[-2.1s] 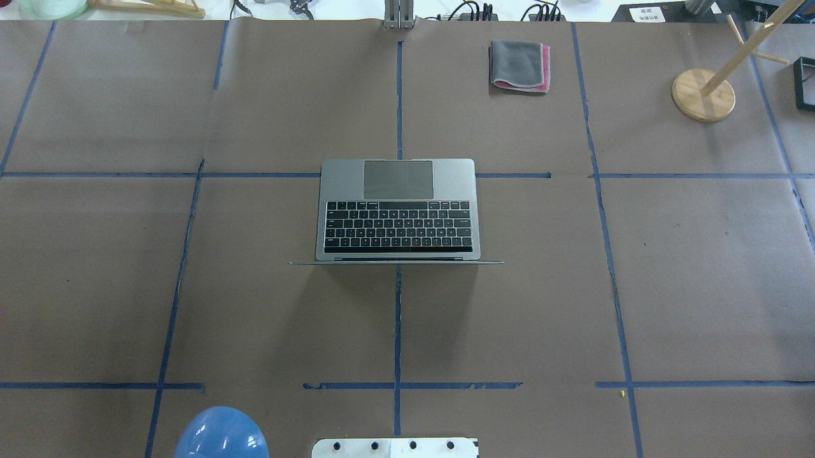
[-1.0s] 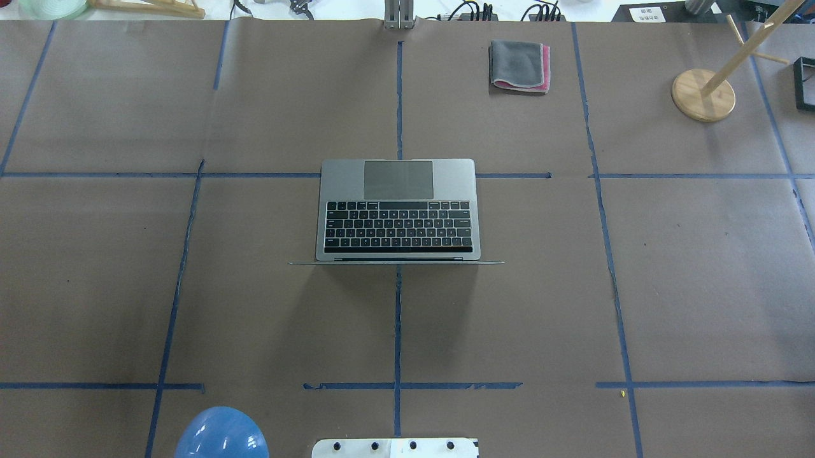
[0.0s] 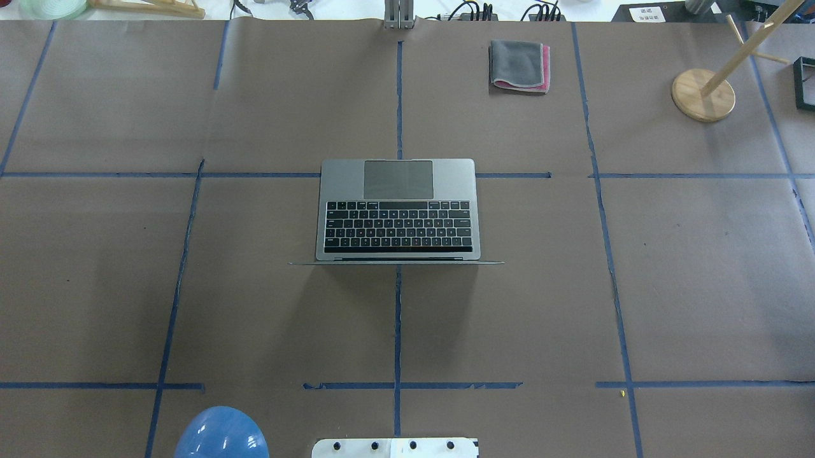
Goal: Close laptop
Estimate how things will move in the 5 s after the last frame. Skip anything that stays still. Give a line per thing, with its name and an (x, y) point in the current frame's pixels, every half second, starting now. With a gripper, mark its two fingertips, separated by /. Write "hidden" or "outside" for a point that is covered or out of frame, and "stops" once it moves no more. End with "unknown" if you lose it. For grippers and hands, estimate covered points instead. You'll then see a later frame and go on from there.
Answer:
robot's left gripper: outside (27, 193)/(64, 202) (112, 230)/(153, 233) (176, 273)/(218, 273) (209, 292)/(250, 293) (277, 318)/(291, 318) (315, 321)/(315, 321) (322, 303)/(322, 303) (313, 269)/(313, 269) (317, 243)/(317, 243) (319, 226)/(319, 226)
robot's right gripper: outside (759, 221)/(790, 218) (693, 242)/(723, 242) (619, 271)/(653, 275) (551, 311)/(586, 313) (512, 314)/(520, 315) (470, 303)/(470, 303) (463, 281)/(463, 281) (461, 260)/(461, 261) (466, 249)/(467, 249) (465, 232)/(465, 232)

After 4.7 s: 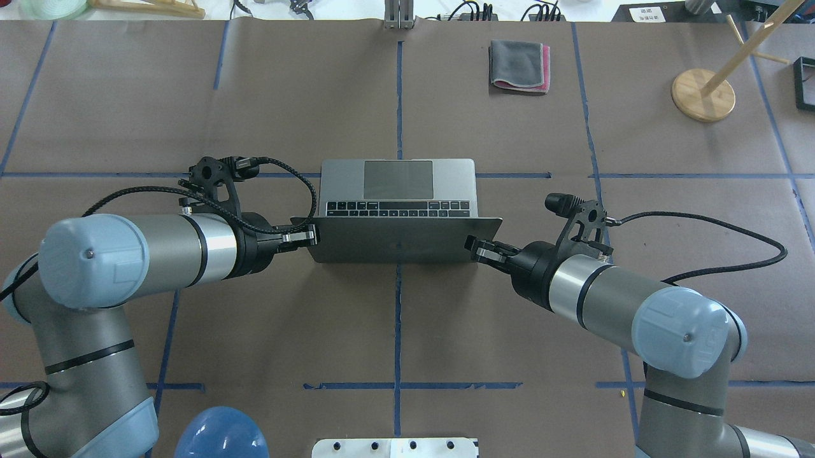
robot's left gripper: (317, 235)/(317, 235) (320, 219)/(321, 219) (322, 211)/(322, 211) (322, 199)/(322, 199) (326, 192)/(327, 192) (334, 192)/(334, 192) (337, 195)/(337, 195) (308, 205)/(340, 202) (247, 208)/(297, 210) (133, 191)/(183, 205) outside
robot's right gripper: (468, 242)/(468, 242) (465, 225)/(466, 225) (465, 205)/(465, 206) (464, 189)/(464, 189) (459, 181)/(459, 181) (456, 182)/(456, 182) (455, 186)/(458, 187) (457, 183)/(488, 193) (504, 193)/(553, 197) (634, 195)/(684, 188) (805, 198)/outside

